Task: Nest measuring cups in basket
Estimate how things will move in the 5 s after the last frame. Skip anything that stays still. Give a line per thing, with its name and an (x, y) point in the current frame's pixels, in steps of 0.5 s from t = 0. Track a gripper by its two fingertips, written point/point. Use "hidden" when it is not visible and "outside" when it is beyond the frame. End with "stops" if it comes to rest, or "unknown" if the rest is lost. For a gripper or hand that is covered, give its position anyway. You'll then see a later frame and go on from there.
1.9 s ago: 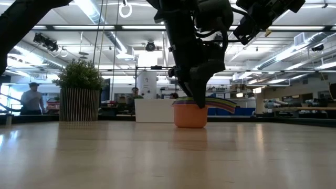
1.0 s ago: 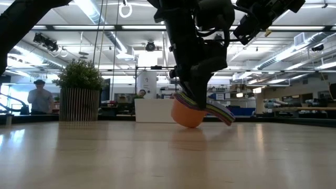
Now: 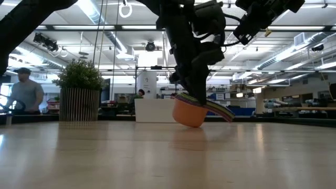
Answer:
nested measuring cups with orange outer cup: (195, 110) (212, 110) stops
small dark purple measuring cup: (200, 102) (194, 122) stops
robot's left gripper: (200, 110)/(201, 110) (194, 112)/(198, 111) (193, 110)/(198, 108) (191, 70)/(196, 66) (170, 39)/(175, 35) (152, 31)/(157, 29) (142, 26)/(146, 23) (128, 20)/(133, 18) stops
robot's right gripper: (236, 31)/(235, 32) (236, 31)/(235, 32) (233, 30)/(232, 31) (231, 27)/(231, 29) (226, 24)/(225, 25) (212, 42)/(211, 44) (207, 65)/(208, 69) (205, 69)/(209, 76) (206, 90)/(212, 97) (210, 96)/(216, 101) (210, 104)/(217, 109)

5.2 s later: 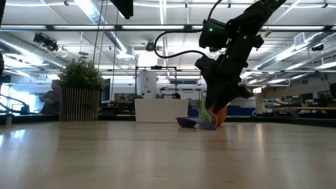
robot's left gripper: (128, 19)/(131, 17) (128, 20)/(131, 17) (127, 20)/(130, 17) (122, 21)/(125, 19) (116, 8)/(118, 5) outside outside outside outside outside outside
robot's right gripper: (207, 108)/(214, 112) (201, 109)/(208, 113) (206, 101)/(211, 107) (206, 89)/(207, 91) (195, 80)/(202, 90) (172, 56)/(177, 67) (183, 63)/(190, 72) (220, 39)/(231, 42) (213, 58)/(228, 58) (194, 94)/(208, 93) (189, 101)/(202, 101)

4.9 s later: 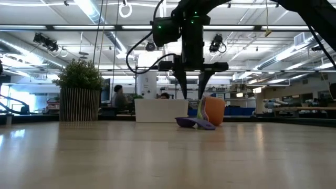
nested measuring cups with orange outer cup: (211, 111) (211, 111) (211, 111) (211, 111) (211, 112) (210, 112) (208, 112) (202, 111) (184, 105) (152, 81) (145, 82)
small dark purple measuring cup: (193, 123) (193, 123) (193, 123) (193, 121) (187, 120) (183, 123) (183, 123) (182, 123) (175, 123) (167, 123) (167, 123)
robot's right gripper: (187, 99)/(200, 99) (193, 101)/(206, 100) (196, 108)/(210, 107) (196, 119)/(210, 118) (195, 124)/(208, 123) (192, 124)/(205, 123) (191, 123)/(204, 123) (194, 123)/(199, 123) (171, 115)/(176, 117) (141, 70)/(145, 75) (128, 57)/(129, 63)

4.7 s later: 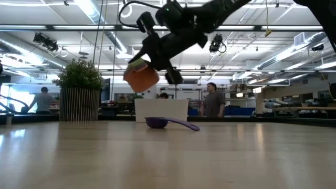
nested measuring cups with orange outer cup: (141, 76) (147, 87) (155, 98) (162, 107) (166, 110) stops
robot's right gripper: (130, 61)/(134, 67) (133, 71)/(135, 76) (144, 88)/(146, 93) (150, 97)/(153, 102) (150, 97)/(157, 110) (149, 97)/(157, 110) (150, 99)/(158, 113) (157, 91)/(165, 103) (180, 82)/(191, 93) (207, 52)/(214, 63) (210, 33)/(215, 47)

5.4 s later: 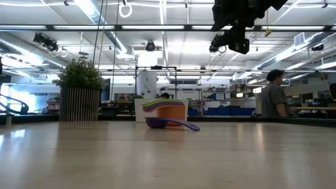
robot's right gripper: (213, 31)/(215, 46) (204, 56)/(206, 68) (185, 76)/(189, 81) (174, 98)/(180, 102) (175, 105)/(181, 108) (177, 103)/(178, 104) (174, 106)/(179, 109) (171, 106)/(176, 108) (171, 105)/(176, 108) (153, 98)/(158, 102) (154, 99)/(157, 102)

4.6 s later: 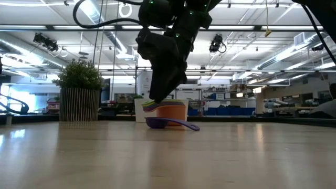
small dark purple measuring cup: (167, 123) (167, 123) (167, 123) (169, 123) (173, 123) (186, 120) (193, 99) (193, 66) (184, 64) (173, 70) (165, 96)
robot's right gripper: (153, 98)/(157, 102) (154, 101)/(157, 103) (155, 104)/(158, 106) (156, 115)/(159, 116) (163, 127)/(165, 126) (166, 124)/(166, 124) (192, 105)/(192, 105) (181, 64)/(181, 64) (175, 70)/(176, 70) (170, 71)/(171, 71) (161, 100)/(162, 100)

